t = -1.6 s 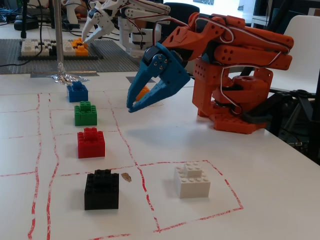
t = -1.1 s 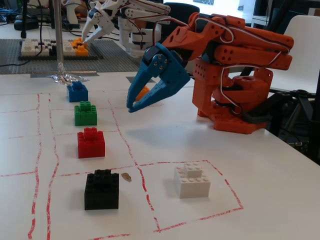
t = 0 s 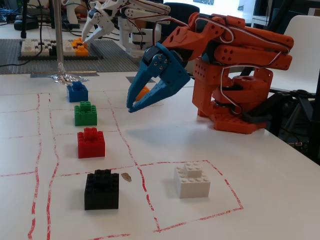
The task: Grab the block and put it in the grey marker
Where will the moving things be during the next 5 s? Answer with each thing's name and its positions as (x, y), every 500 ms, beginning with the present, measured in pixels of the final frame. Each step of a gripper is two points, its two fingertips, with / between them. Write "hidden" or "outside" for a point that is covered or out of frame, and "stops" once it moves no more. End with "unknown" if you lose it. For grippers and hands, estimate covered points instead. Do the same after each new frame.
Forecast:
gripper: (134, 113)/(134, 113) (134, 113)/(134, 113) (134, 113)/(134, 113) (134, 113)/(134, 113) (134, 113)/(134, 113) (134, 113)/(134, 113) (138, 117)/(138, 117) (140, 90)/(140, 90) (137, 110)/(126, 101) (128, 125)/(111, 105) (120, 139)/(107, 116)

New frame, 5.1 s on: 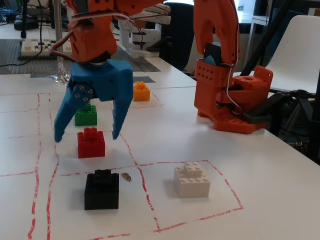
red block: (91, 143) (106, 120) (121, 96) (141, 69) (141, 65) (138, 67) (139, 70) (141, 75) stops
gripper: (120, 141)/(108, 119) (113, 152)/(108, 141) (132, 107)/(121, 99) (151, 74)/(141, 70) (149, 72)/(143, 68) (147, 73)/(142, 69) (149, 78)/(145, 74) (151, 81)/(143, 75) (152, 47)/(148, 42) (135, 71)/(135, 71) (124, 90)/(124, 90)

